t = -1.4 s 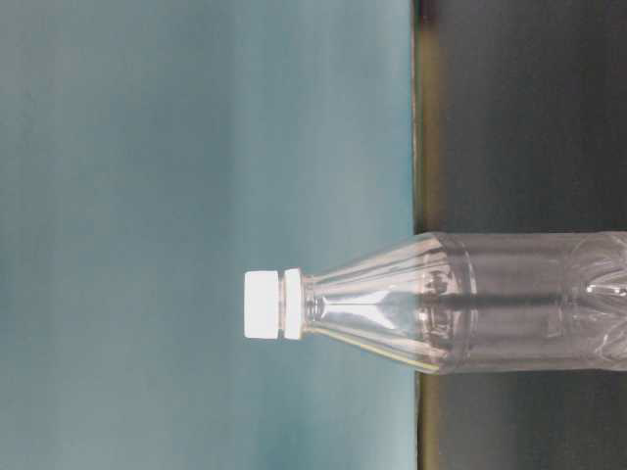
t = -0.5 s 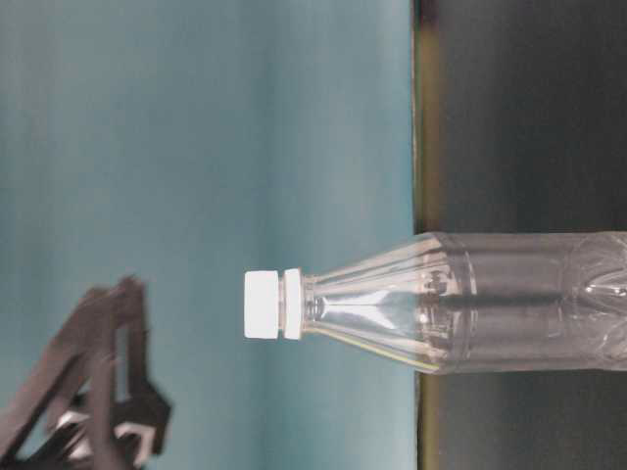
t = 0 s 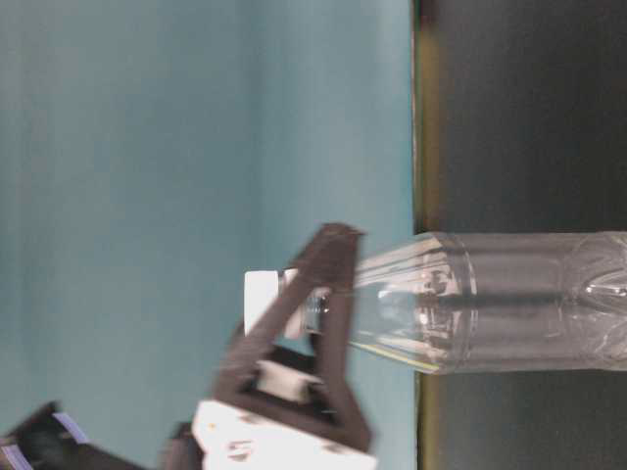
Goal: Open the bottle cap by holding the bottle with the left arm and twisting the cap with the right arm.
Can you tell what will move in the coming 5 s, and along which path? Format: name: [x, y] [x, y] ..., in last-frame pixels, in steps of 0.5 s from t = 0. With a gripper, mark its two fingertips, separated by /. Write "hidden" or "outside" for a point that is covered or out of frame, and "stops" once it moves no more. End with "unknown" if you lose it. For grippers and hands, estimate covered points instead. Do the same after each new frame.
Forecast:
clear plastic bottle: [468, 303] [467, 306] [466, 310] [466, 313] [467, 314] [467, 314] [467, 314] [467, 314] [461, 314] [461, 315] [466, 315]
white bottle cap: [262, 305] [260, 308] [259, 311] [258, 313] [259, 314] [260, 314] [260, 314] [260, 314] [247, 324] [247, 321] [256, 312]
left gripper: outside outside outside outside outside [149, 294]/[196, 197] [234, 351]/[265, 254] [262, 343]/[281, 277] [253, 327]/[258, 311] [254, 307]/[250, 326] [265, 295]/[258, 320]
right gripper: [347, 228]/[292, 270] [441, 240]/[379, 276] [536, 253]/[465, 281] [611, 262]/[534, 286] [613, 262]/[536, 287] [615, 262]/[537, 287] [616, 263]/[538, 287] [616, 263]/[539, 287] [610, 259]/[534, 285] [618, 262]/[539, 288] [625, 266]/[547, 290]

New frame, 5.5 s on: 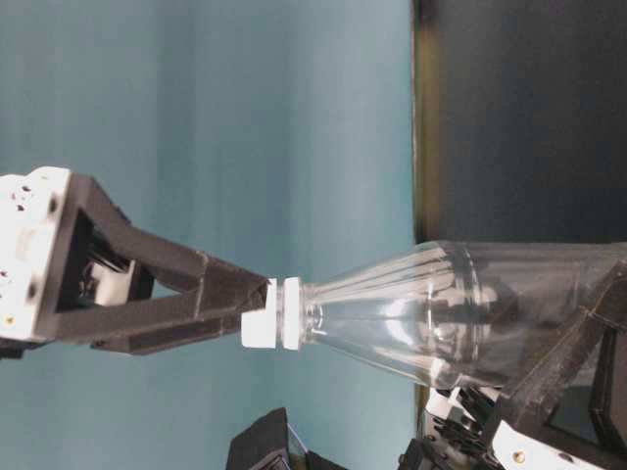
left gripper: [268, 292]/[263, 315] [183, 320]/[218, 267] [211, 360]/[238, 249] [242, 351]/[260, 270] [262, 343]/[273, 286] [264, 328]/[270, 302] [266, 309]/[265, 320] [271, 296]/[264, 331] [274, 294]/[263, 330] [277, 276]/[253, 318] [198, 205]/[194, 216]

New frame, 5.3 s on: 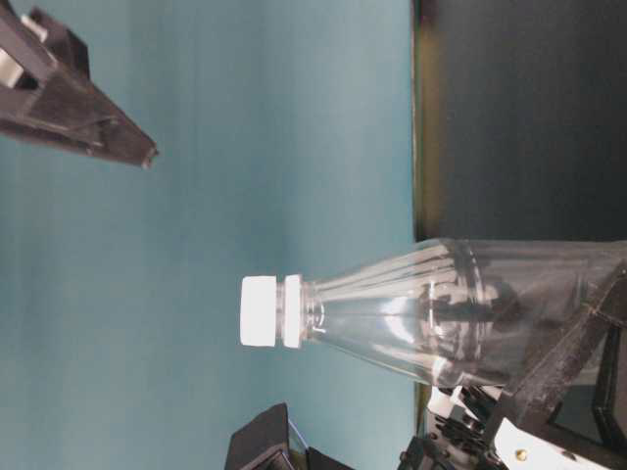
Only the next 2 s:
white bottle cap: [259, 311] [257, 301] [256, 294] [256, 299] [257, 310]

